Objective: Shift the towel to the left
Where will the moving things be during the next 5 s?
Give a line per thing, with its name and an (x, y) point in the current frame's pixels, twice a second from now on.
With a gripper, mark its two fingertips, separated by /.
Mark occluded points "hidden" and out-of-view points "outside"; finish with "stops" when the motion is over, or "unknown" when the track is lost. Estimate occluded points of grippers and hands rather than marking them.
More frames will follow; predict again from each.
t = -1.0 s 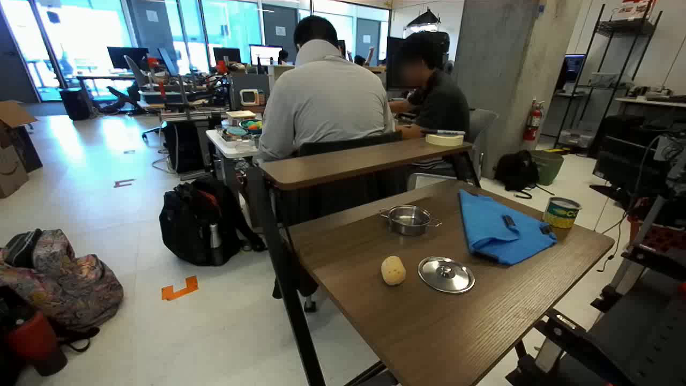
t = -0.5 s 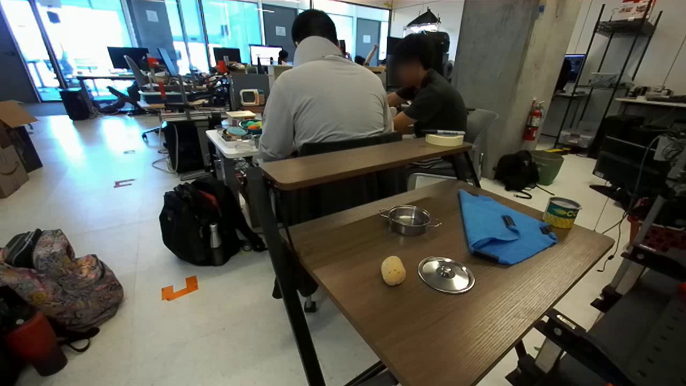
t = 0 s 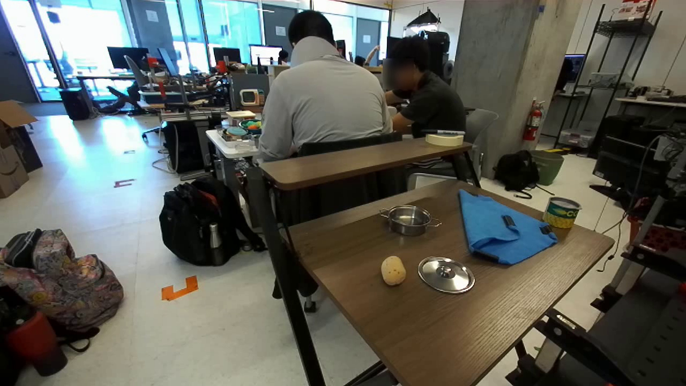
gripper: outside outside outside outside outside outside outside (641, 104)/(607, 105) (582, 128)/(542, 133) (560, 166)/(524, 175) (552, 187)/(518, 196)

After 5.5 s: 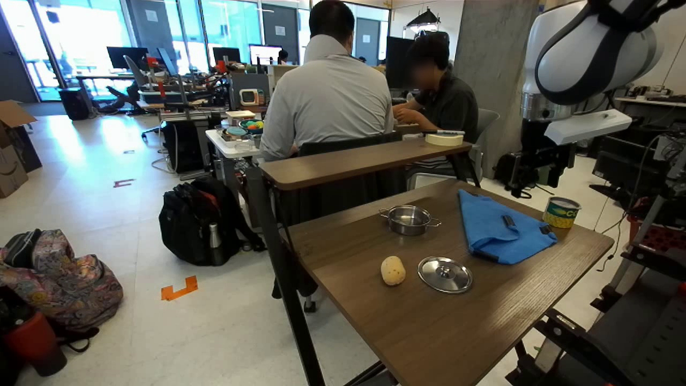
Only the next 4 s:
blue towel: (504, 228) (501, 228) (499, 228) (495, 227) (475, 226) (462, 229) (450, 232) (448, 231) (463, 224)
small steel pot: (409, 220) (409, 220) (409, 220) (409, 220) (409, 220) (400, 222) (390, 223) (393, 224) (421, 222)
gripper: (553, 186)/(519, 196) (543, 206)/(509, 215) (523, 218)/(490, 225) (510, 220)/(480, 227) (489, 218)/(459, 225) (469, 223)/(441, 232) (456, 224)/(428, 235) (457, 223)/(429, 233) (478, 209)/(450, 218)

